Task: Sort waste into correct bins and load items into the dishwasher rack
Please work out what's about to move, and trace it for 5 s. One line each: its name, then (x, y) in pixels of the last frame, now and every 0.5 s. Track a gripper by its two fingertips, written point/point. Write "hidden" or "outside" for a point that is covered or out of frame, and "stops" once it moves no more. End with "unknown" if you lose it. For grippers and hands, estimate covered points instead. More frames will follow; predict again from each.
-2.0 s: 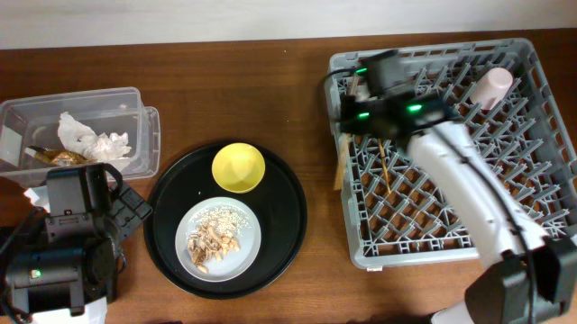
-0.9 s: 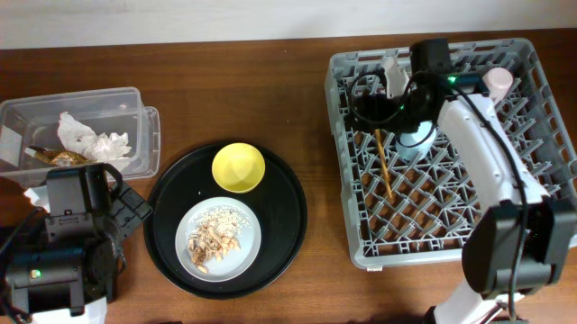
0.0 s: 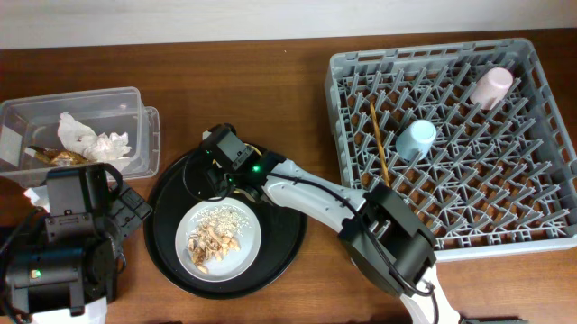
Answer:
yellow bowl: (238, 167) (238, 167) (237, 166) (335, 102) (393, 72) (407, 84) (410, 85) stops
robot's right gripper: (211, 176)/(231, 164) (207, 184)/(221, 175) (214, 172)/(214, 172) (360, 54)/(360, 54) (395, 55)/(395, 55) (432, 62)/(435, 75) (450, 48)/(450, 49) (418, 82)/(418, 82) (414, 71)/(414, 71) (441, 94)/(441, 94) (473, 66)/(488, 74)

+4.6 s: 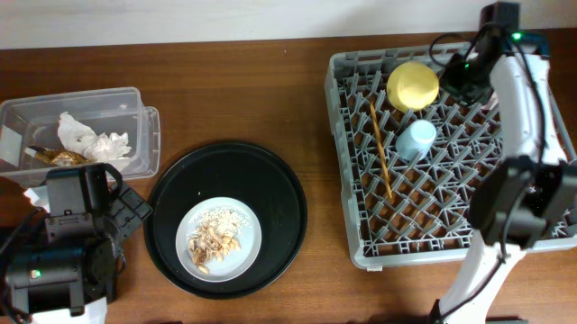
wooden chopstick: (381, 151) (381, 151) (381, 151) (381, 151) (381, 151) (381, 151) (390, 143) stops
yellow bowl: (413, 86) (412, 87) (411, 87) (408, 89) (408, 89) (409, 91) (436, 93) (443, 93) stops
grey dishwasher rack: (453, 151) (453, 151) (453, 151) (453, 151) (453, 151) (453, 151) (459, 165) stops
light blue cup: (416, 140) (416, 140) (416, 140) (416, 140) (416, 140) (416, 140) (425, 143) (427, 144) (427, 144) hidden hidden
pink cup: (491, 88) (491, 88) (491, 88) (491, 88) (491, 88) (491, 88) (520, 116) (526, 121) (526, 121) (526, 121) (523, 116)
robot's right gripper: (448, 90)/(451, 91) (480, 65)/(480, 66) (410, 58)/(411, 58) (418, 52)/(418, 52) (417, 73)/(417, 73) (406, 66)/(406, 66) (439, 84)/(440, 84) (463, 89)/(463, 89) (379, 80)/(399, 85) (327, 124)/(355, 129) (347, 151)/(351, 152)

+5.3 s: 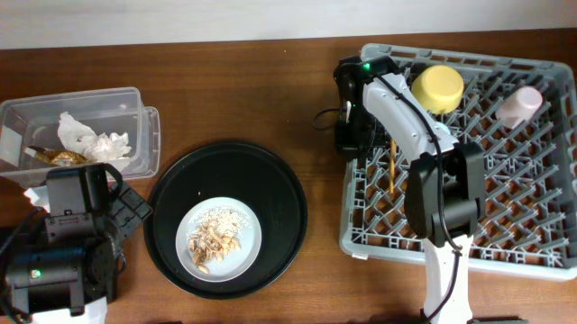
wooden chopstick: (393, 147) (373, 138) stops
yellow bowl: (438, 89) (400, 71) (404, 73) (407, 74) stops
white plate: (218, 239) (218, 239) (218, 239) (218, 239) (218, 239) (218, 239) (218, 239) (218, 239) (204, 244) (144, 208) (74, 208)
food scraps: (215, 238) (215, 238) (215, 238) (215, 238) (215, 238) (215, 238) (215, 238) (215, 238) (201, 241) (144, 210) (82, 206)
grey dishwasher rack: (464, 161) (444, 136) (445, 139) (446, 142) stops
light blue cup: (432, 140) (408, 121) (408, 124) (408, 127) stops
pink cup: (519, 107) (479, 70) (482, 75) (486, 79) stops
robot's left gripper: (87, 229)/(128, 186) (87, 229)/(128, 186) (87, 229)/(128, 186) (87, 229)/(128, 186) (87, 229)/(128, 186) (171, 213)/(200, 191) (254, 207)/(274, 199) (255, 216)/(266, 212) (246, 229)/(246, 229) (183, 181)/(183, 181) (96, 172)/(96, 172)
robot's right gripper: (353, 162)/(354, 162) (339, 159)/(340, 159) (336, 154)/(336, 154) (328, 136)/(355, 136) (484, 82)/(542, 89) (494, 83)/(554, 91) stops

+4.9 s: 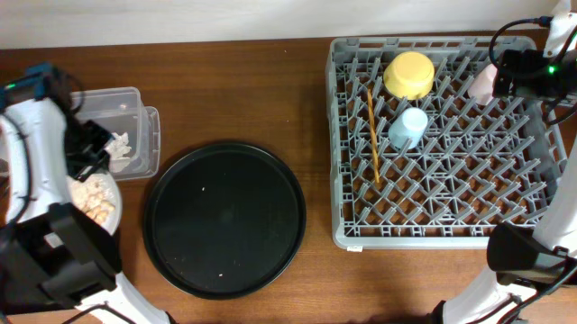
white plate: (77, 205) (64, 217) (47, 227) (40, 233) (33, 234) (27, 229) (104, 189) (208, 202) (233, 219) (234, 225) (234, 225)
food scraps: (86, 200) (70, 229) (57, 254) (53, 267) stops
robot's left gripper: (113, 166)/(113, 166) (64, 175)/(64, 175) (18, 188)/(18, 188) (12, 206)/(12, 206) (9, 193)/(9, 193) outside (74, 156)/(74, 156) (268, 189)/(268, 189) (240, 187)/(260, 186) (63, 228)/(106, 182) (64, 228)/(106, 182)
robot's right gripper: (494, 84)/(553, 91) (494, 84)/(553, 91) (494, 84)/(553, 91) (494, 84)/(553, 91) (494, 84)/(553, 91) (494, 84)/(553, 91) (494, 83)/(553, 91) (495, 84)/(554, 91) (495, 84)/(554, 92) (487, 81)/(544, 91) (285, 151)/(319, 139)

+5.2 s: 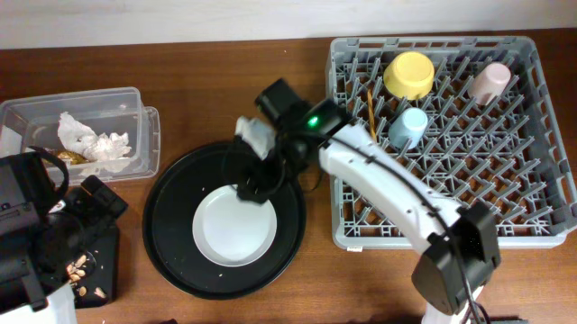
white plate: (234, 225) (234, 225) (241, 223) (241, 223) (240, 223) (286, 179) (400, 70) (392, 62) (359, 74) (354, 70) (354, 70)
robot's right gripper: (243, 194)/(268, 173) (261, 205)/(278, 199) (258, 216)/(276, 209) (265, 199)/(286, 192) (265, 211)/(283, 203) (278, 205)/(278, 205) (443, 79)/(444, 79) (434, 64)/(435, 64) (403, 70)/(403, 70) (337, 81)/(386, 75) (371, 176)/(431, 170)

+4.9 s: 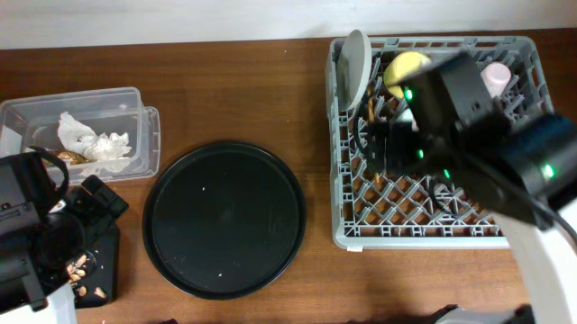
robot's left gripper: (65, 228)/(107, 182) (65, 228)/(107, 182) (65, 227)/(107, 182) (65, 227)/(107, 182) (65, 227)/(107, 182) (65, 227)/(107, 182) (65, 240)/(108, 194) (165, 212)/(207, 208) (156, 204)/(203, 204) (150, 203)/(200, 205) (150, 203)/(200, 205)
robot's right gripper: (370, 144)/(432, 142) (394, 241)/(447, 223) (389, 242)/(433, 218) (376, 209)/(418, 185) (408, 195)/(455, 194) (412, 195)/(461, 193) stops

